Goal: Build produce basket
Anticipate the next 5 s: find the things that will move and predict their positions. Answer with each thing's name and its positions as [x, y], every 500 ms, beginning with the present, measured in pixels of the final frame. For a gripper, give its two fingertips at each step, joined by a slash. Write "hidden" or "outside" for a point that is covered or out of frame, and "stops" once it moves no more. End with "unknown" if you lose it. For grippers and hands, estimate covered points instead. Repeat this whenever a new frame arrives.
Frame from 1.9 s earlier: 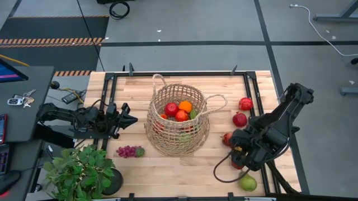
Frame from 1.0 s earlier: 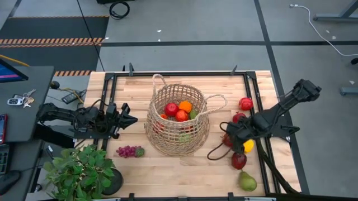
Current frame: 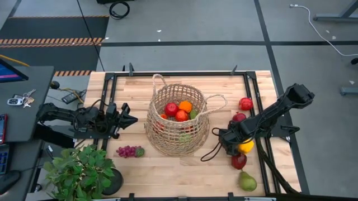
red-yellow apple: [230, 140] [231, 141] [221, 145] [196, 143] [187, 119] [184, 96] [184, 84] [186, 79] [186, 72] [179, 76] [174, 78]
robot's right gripper: [227, 148]/[229, 134] [227, 150]/[228, 138] [215, 153]/[217, 141] [187, 150]/[188, 142] [188, 109]/[180, 107] [176, 94]/[176, 87] [177, 90]/[178, 79] [178, 85]/[184, 69] [178, 72]/[187, 63] [167, 78]/[176, 70] [164, 76]/[174, 66]

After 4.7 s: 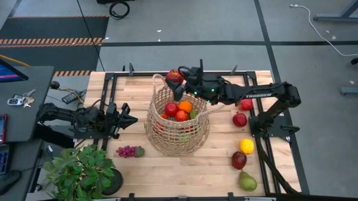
red-yellow apple: [175, 78] [174, 78] [174, 78] [176, 81] [181, 93] [176, 102] [172, 111] [172, 116] [172, 120] stops
robot's right gripper: [166, 79]/[175, 71] [164, 79]/[174, 69] [165, 81]/[174, 70] [168, 85]/[177, 73] [172, 89]/[182, 90] [170, 91]/[179, 99] [166, 107]/[176, 111] [163, 110]/[174, 113] [161, 102]/[173, 105] [170, 85]/[183, 86] [198, 83]/[213, 81]

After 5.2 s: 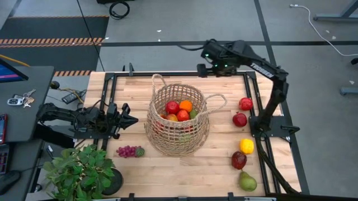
dark red apple: [239, 160] [239, 160] [239, 160] [239, 160] [239, 160] [239, 160] [239, 160] hidden hidden hidden [206, 136]
robot's right gripper: [202, 76]/[217, 76] [221, 84]/[236, 85] [223, 91]/[236, 89] [228, 98]/[239, 92] [229, 112]/[239, 106] [228, 137]/[233, 126] [238, 172]/[229, 158] [245, 167]/[233, 157] [246, 161]/[235, 152] [235, 163]/[225, 154] [211, 154]/[205, 140]

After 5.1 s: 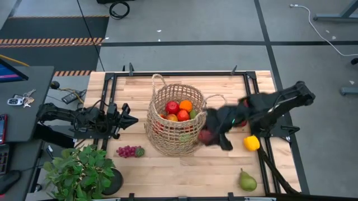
dark red apple: [206, 136] [204, 106] [194, 85] [177, 70] [169, 73] [170, 76] [172, 80] [175, 90] [173, 97] [167, 103] [161, 108]
robot's right gripper: [206, 147]/[201, 133] [201, 111]/[197, 96] [189, 91]/[188, 78] [172, 69]/[175, 62] [163, 71]/[166, 64] [164, 79]/[167, 71] [165, 79]/[171, 74] [169, 90]/[175, 85] [162, 101]/[168, 95] [156, 109]/[162, 100] [159, 108]/[165, 98]

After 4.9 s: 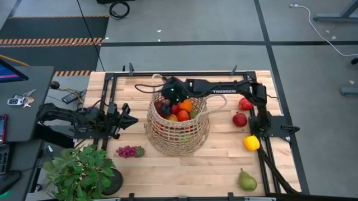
yellow bell pepper: [252, 143] [252, 143] [252, 143] [252, 143] [252, 143] [252, 143] [252, 143] [252, 143] [252, 143] [250, 143] [243, 144]
robot's right gripper: [158, 110]/[164, 99] [172, 94]/[178, 83] [205, 90]/[212, 77] [226, 95]/[234, 83] [229, 111]/[239, 104] [230, 118]/[241, 112] [236, 140]/[246, 133] [248, 142]/[260, 135] [247, 143]/[260, 137] [246, 143]/[260, 139] [237, 151]/[251, 147]

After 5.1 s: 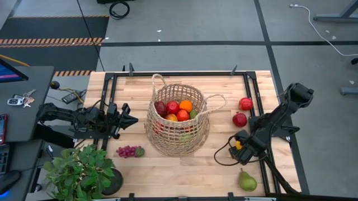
yellow bell pepper: [241, 144] [234, 142] [226, 140] [225, 138] [225, 138] [223, 140] [216, 138] [212, 122] [208, 101] [188, 93] [173, 99]
robot's right gripper: [236, 153]/[249, 148] [229, 152]/[237, 149] [221, 146]/[225, 143] [219, 139]/[225, 133] [220, 141]/[229, 132] [220, 143]/[228, 136] [211, 149]/[215, 141] [217, 116]/[209, 110] [216, 100]/[208, 95] [186, 94]/[186, 85] [169, 104]/[171, 91]

